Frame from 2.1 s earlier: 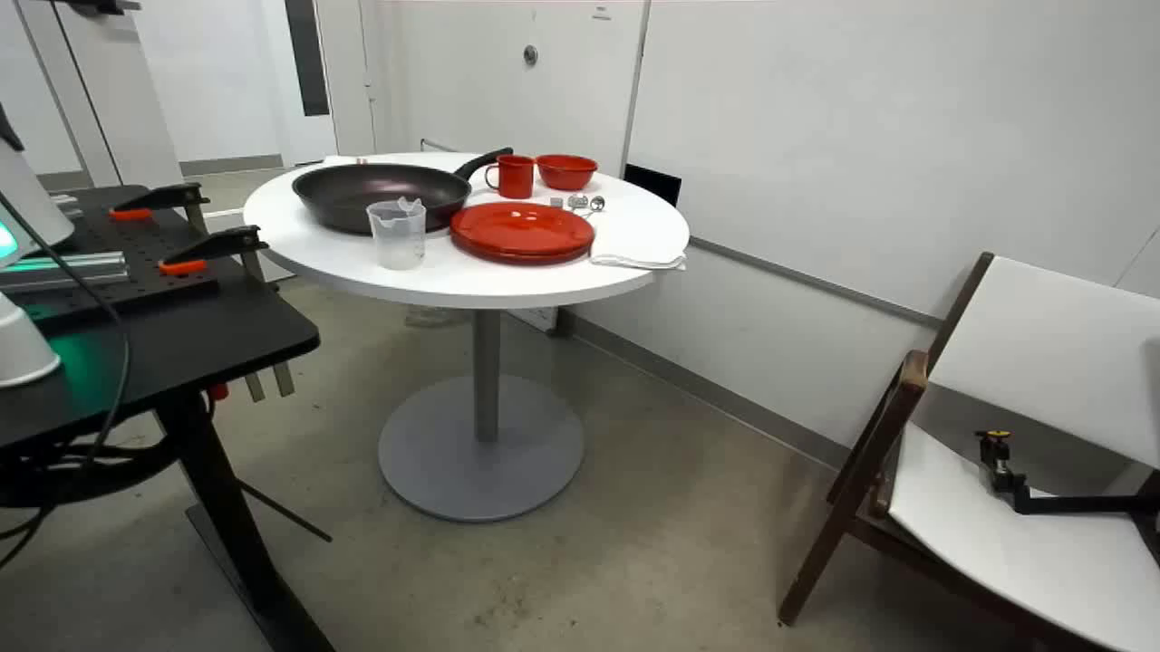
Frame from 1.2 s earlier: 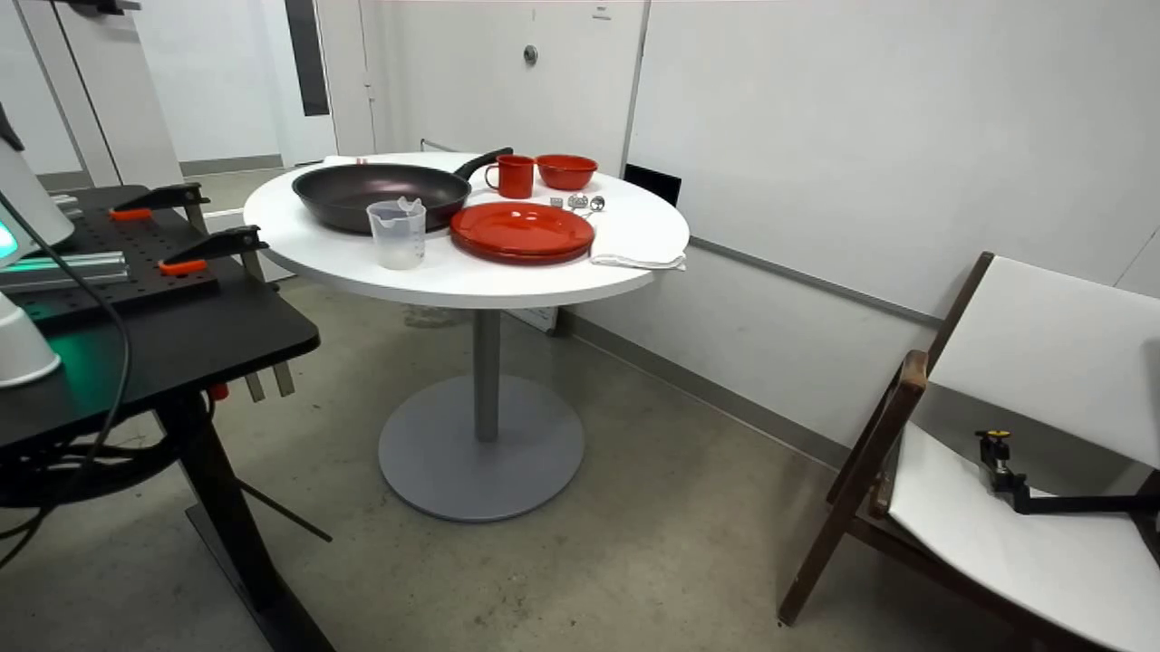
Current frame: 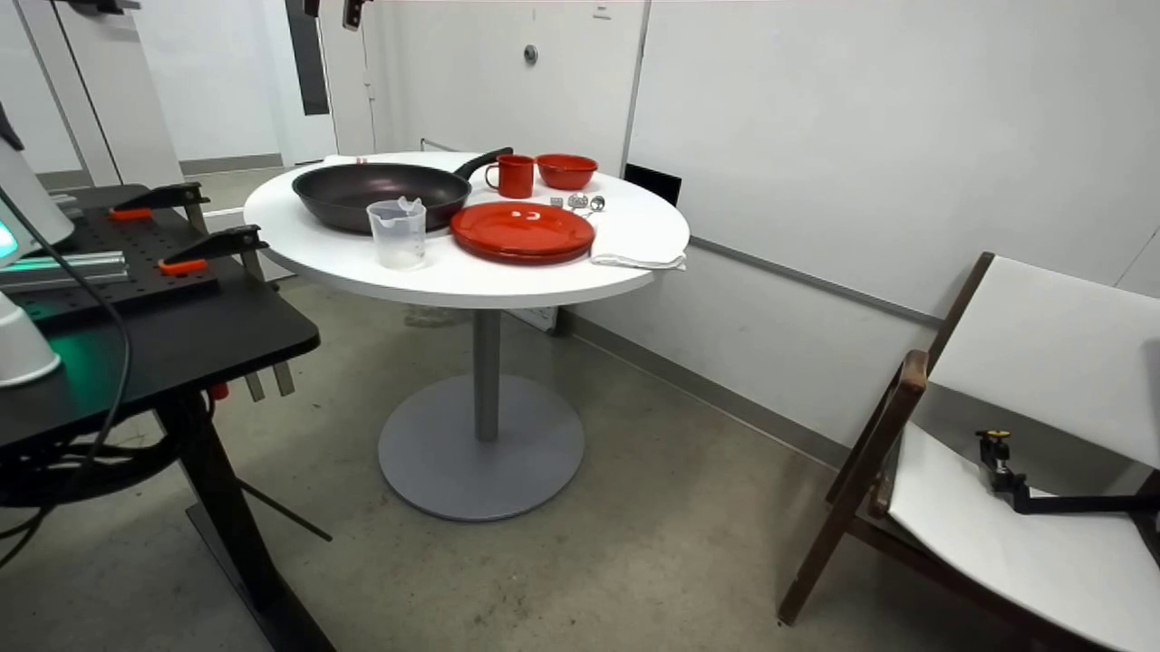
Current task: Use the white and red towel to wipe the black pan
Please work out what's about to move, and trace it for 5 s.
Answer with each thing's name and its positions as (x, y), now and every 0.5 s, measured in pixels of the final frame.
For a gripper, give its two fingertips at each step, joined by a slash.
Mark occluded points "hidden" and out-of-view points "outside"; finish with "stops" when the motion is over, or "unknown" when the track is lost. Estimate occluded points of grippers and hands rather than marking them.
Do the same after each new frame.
gripper: (345, 30)/(307, 18) (366, 46)/(329, 38) (389, 69)/(362, 60) (407, 106)/(385, 96) (418, 129)/(400, 116) (394, 136)/(376, 122) (380, 145)/(355, 130) (386, 158)/(355, 144) (391, 167)/(360, 154) (399, 170)/(372, 158) (399, 172)/(373, 160)

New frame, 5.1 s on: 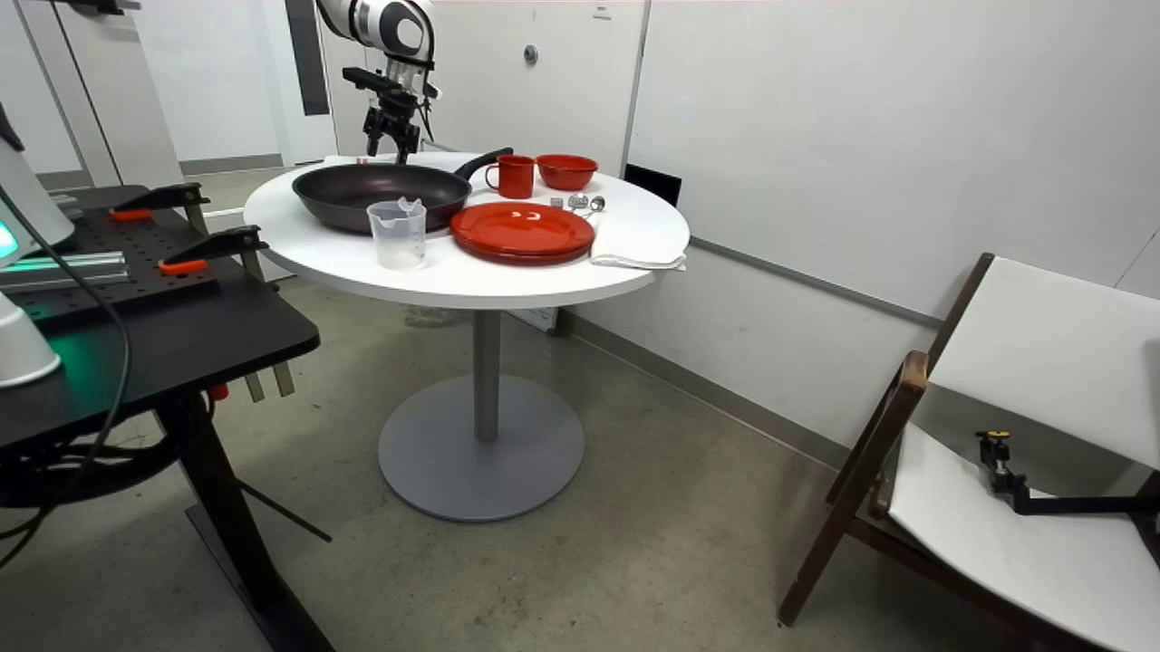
white towel with red stripes: (368, 165) (368, 165) (369, 165) (369, 165) (384, 161) (403, 116) (425, 75) (441, 63) (408, 64) (393, 94) (387, 121)
gripper: (398, 173)/(372, 161) (396, 182)/(371, 170) (392, 185)/(376, 177) (387, 180)/(384, 179) (398, 171)/(395, 170) (425, 106)/(422, 105) (446, 45)/(444, 44) (451, 23)/(448, 23) (416, 27)/(413, 26) (402, 60)/(400, 59) (389, 91)/(387, 90)

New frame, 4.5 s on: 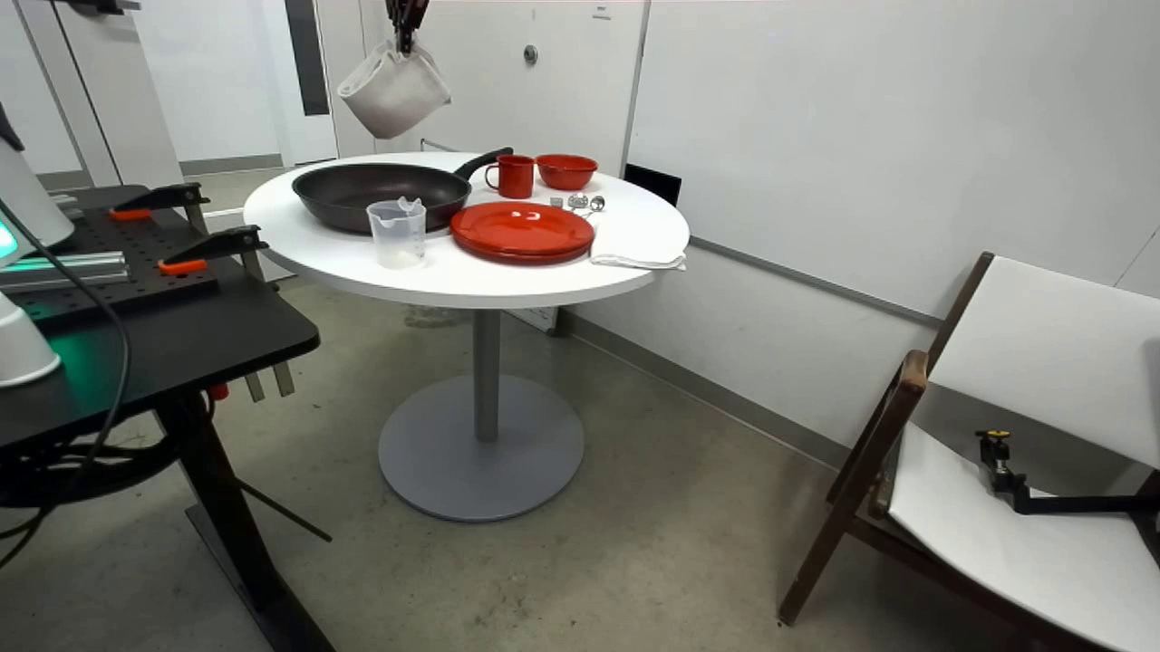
white towel with red stripes: (393, 92) (388, 120) (382, 147) (377, 172) (386, 184) (397, 192) (401, 197) (397, 199) (388, 196) (383, 194) (409, 201)
gripper: (402, 58)/(400, 57) (390, 90)/(388, 88) (387, 116)/(385, 114) (385, 150)/(383, 149) (397, 171)/(395, 170) (412, 189)/(410, 188) (420, 203)/(418, 203) (418, 209)/(416, 209) (405, 204)/(403, 204) (395, 192)/(392, 192) (442, 207)/(440, 206)

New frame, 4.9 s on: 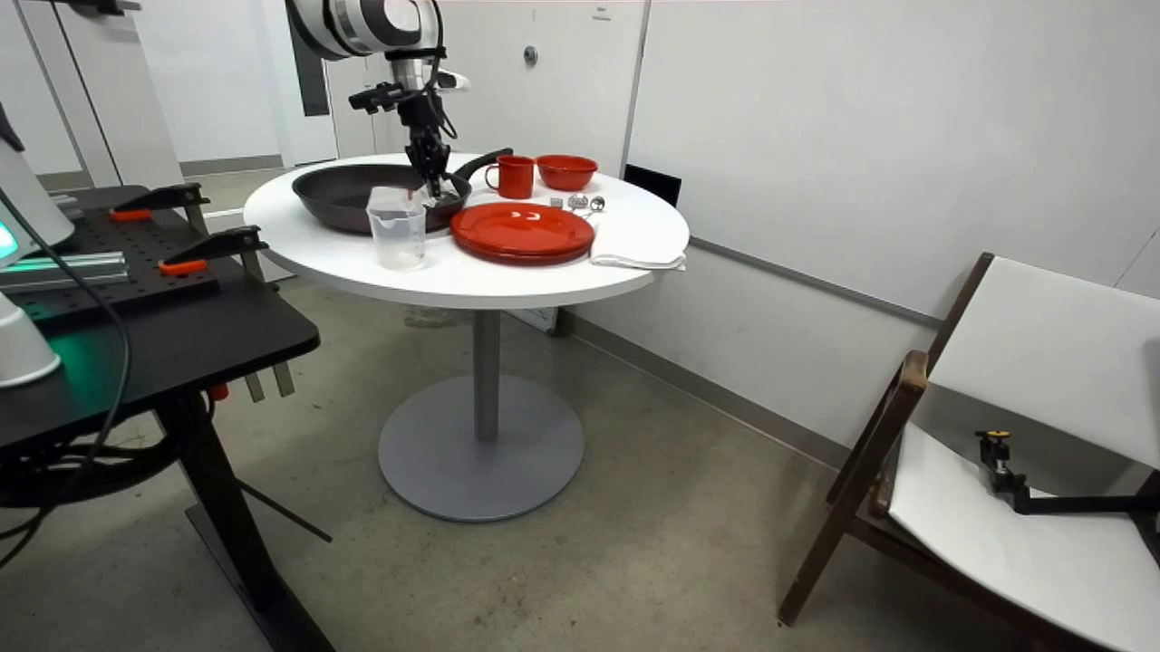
white towel with red stripes: (410, 201) (407, 203) (405, 204) (386, 199) (379, 192) (393, 194) (407, 200) (405, 205) (387, 198) (365, 186) (344, 175)
gripper: (435, 204)/(432, 203) (455, 215)/(453, 215) (439, 216)/(436, 215) (405, 210)/(402, 209) (393, 198)/(391, 197) (416, 196)/(413, 196) (451, 209)/(448, 210) (438, 224)/(435, 224) (407, 231)/(405, 231) (364, 211)/(364, 210) (334, 178)/(334, 177)

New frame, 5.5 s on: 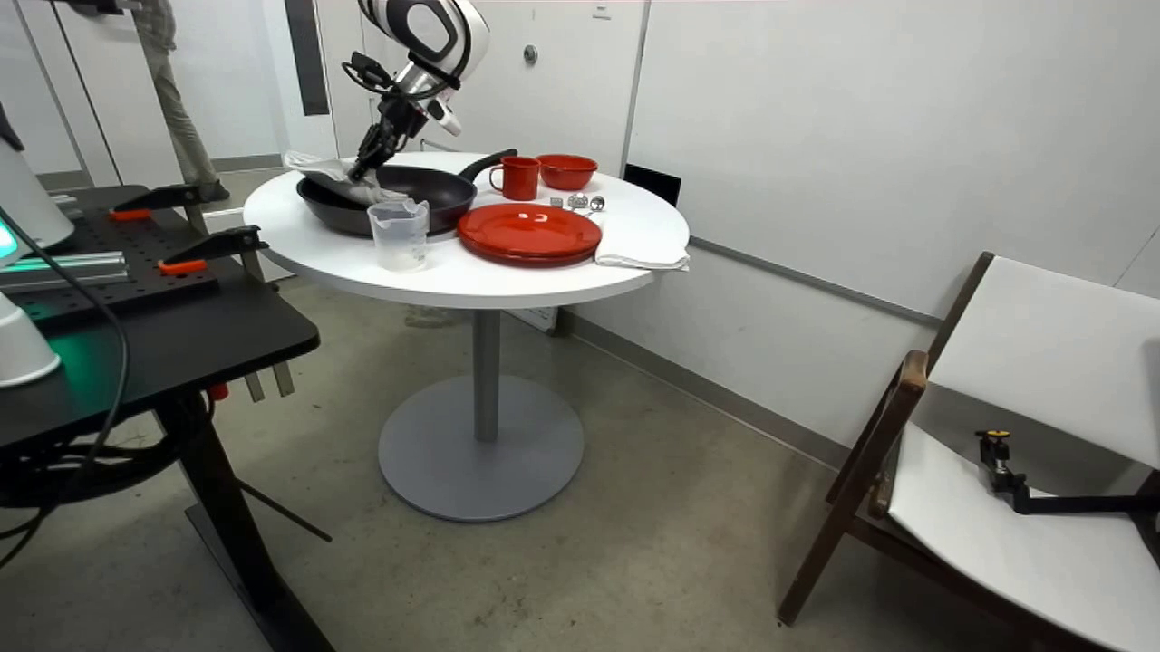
white towel with red stripes: (343, 179) (358, 196) (401, 206) (409, 201) (387, 187) (384, 195) (395, 205) (409, 205) (399, 195) (373, 194) (346, 194)
gripper: (348, 187)/(348, 185) (386, 218)/(384, 217) (435, 229)/(432, 229) (451, 212)/(447, 212) (421, 187)/(418, 186) (413, 202)/(410, 201) (424, 226)/(422, 226) (443, 223)/(441, 223) (433, 197)/(430, 196) (380, 191)/(377, 190) (362, 211)/(359, 210)

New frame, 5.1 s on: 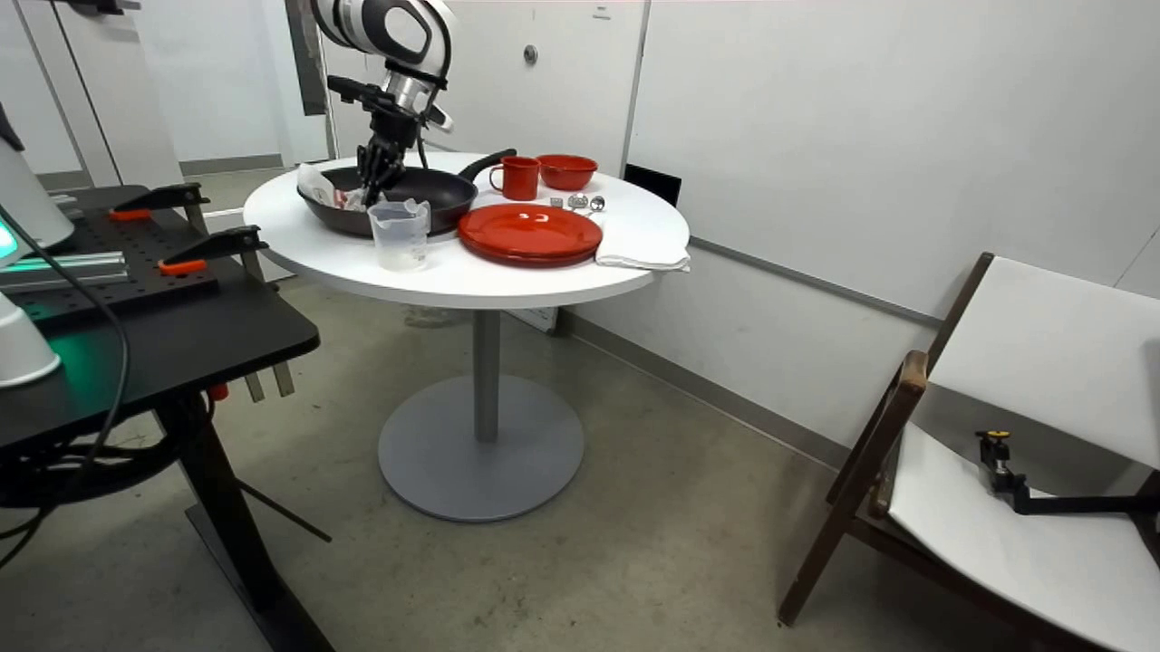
white towel with red stripes: (343, 194) (370, 206) (401, 212) (403, 202) (415, 194) (399, 184) (355, 185) (367, 198) (393, 204) (401, 197) (408, 189)
gripper: (365, 215)/(362, 214) (409, 234)/(406, 234) (440, 226)/(436, 226) (446, 208)/(442, 208) (454, 197)/(450, 198) (419, 182)/(416, 181) (380, 182)/(377, 181) (394, 202)/(391, 200) (436, 237)/(433, 236) (454, 221)/(451, 221) (451, 190)/(448, 189)

